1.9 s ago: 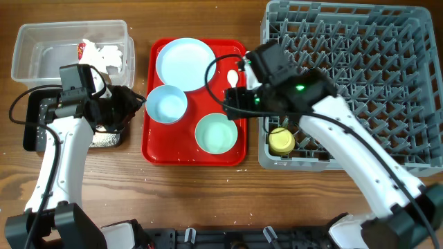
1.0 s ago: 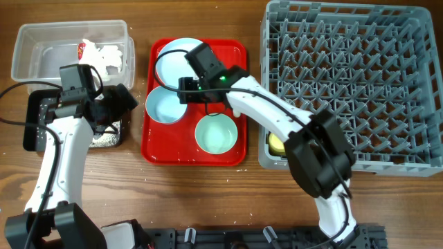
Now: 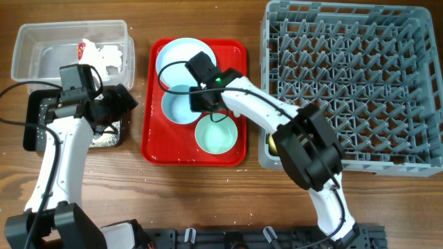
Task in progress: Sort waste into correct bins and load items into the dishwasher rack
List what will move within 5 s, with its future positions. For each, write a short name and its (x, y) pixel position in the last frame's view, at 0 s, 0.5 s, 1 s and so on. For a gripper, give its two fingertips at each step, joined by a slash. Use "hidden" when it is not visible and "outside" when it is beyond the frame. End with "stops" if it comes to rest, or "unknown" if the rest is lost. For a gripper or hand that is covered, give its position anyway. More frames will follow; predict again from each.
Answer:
light blue bowl: (182, 104) (242, 46) hidden (330, 17) (321, 21) (310, 30) (298, 42) stops
robot's right gripper: (202, 104)/(203, 104) (278, 45)/(278, 45) (341, 9)/(341, 9) (341, 10)/(341, 10) (335, 15)/(335, 15) (308, 24)/(324, 14) (278, 26)/(303, 15) (217, 80)/(248, 70) (225, 129)/(242, 131) (227, 131)/(232, 132) (228, 131)/(228, 131)

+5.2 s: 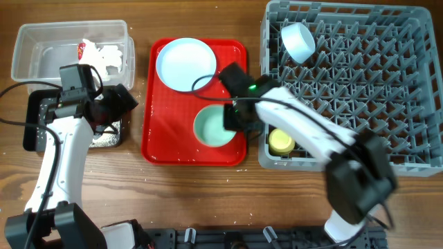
mint green bowl: (215, 125) (277, 98) (339, 71) (331, 69) (323, 70) (301, 93) hidden hidden (298, 95) stops
light blue plate: (186, 64) (186, 64) (186, 64) (186, 64) (186, 64) (186, 64) (186, 64) (186, 64) (188, 69) (199, 91) (205, 88)
robot's right gripper: (237, 127)/(237, 127) (351, 76)/(352, 76) (348, 67)/(348, 67) (334, 50)/(334, 50) (324, 61)/(324, 60) (292, 79)/(306, 53) (221, 55)/(253, 31) (195, 63)/(220, 63) (210, 82)/(216, 83) (233, 95)/(233, 95) (229, 89)/(229, 89)

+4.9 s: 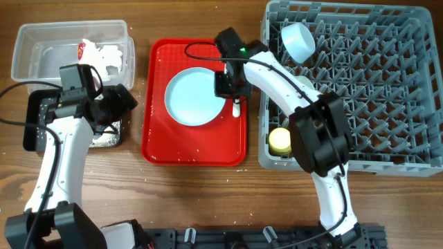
light blue plate: (195, 96) (254, 62) (340, 60) (354, 64) (351, 66) (347, 69) stops
white plastic spoon: (236, 93) (236, 93) (236, 93) (236, 93) (236, 93) (236, 93) (236, 93) (236, 93) (230, 92) (201, 84) (201, 84)
robot's right gripper: (226, 96)/(226, 96) (300, 61)/(301, 61) (392, 47)/(393, 47) (386, 53)/(386, 53) (338, 61)/(379, 59) (233, 46)/(260, 47) (218, 72)/(237, 74) (227, 81)/(244, 84) (229, 85)/(236, 86) (225, 86)/(225, 86) (194, 67)/(212, 62)

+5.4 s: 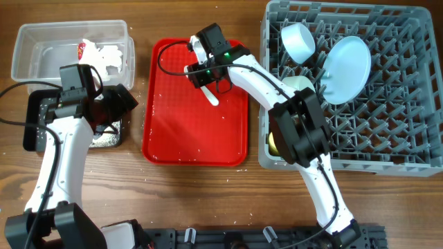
white plastic spoon: (201, 84) (196, 90) (191, 95) (264, 69) (311, 109) (324, 133) stops
robot's right gripper: (190, 79)/(204, 73) (193, 89)/(197, 88) (191, 94)/(192, 94) (257, 57)/(258, 57) (343, 104)/(343, 105) (332, 125)/(332, 127) (347, 113)/(356, 138) (338, 136)/(381, 142) (334, 124)/(380, 122) (324, 120)/(366, 116) (309, 129)/(345, 125)

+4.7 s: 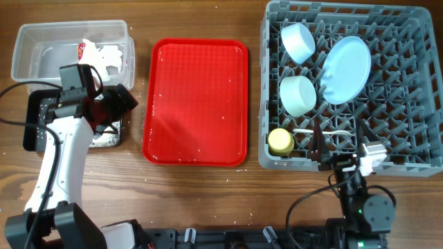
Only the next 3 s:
robot's left gripper: (106, 122)/(132, 100) (106, 122)/(132, 100) (102, 121)/(129, 99) (103, 120)/(134, 113) (112, 135)/(143, 129) stops
robot's right gripper: (317, 123)/(356, 118) (309, 129)/(345, 125) stops

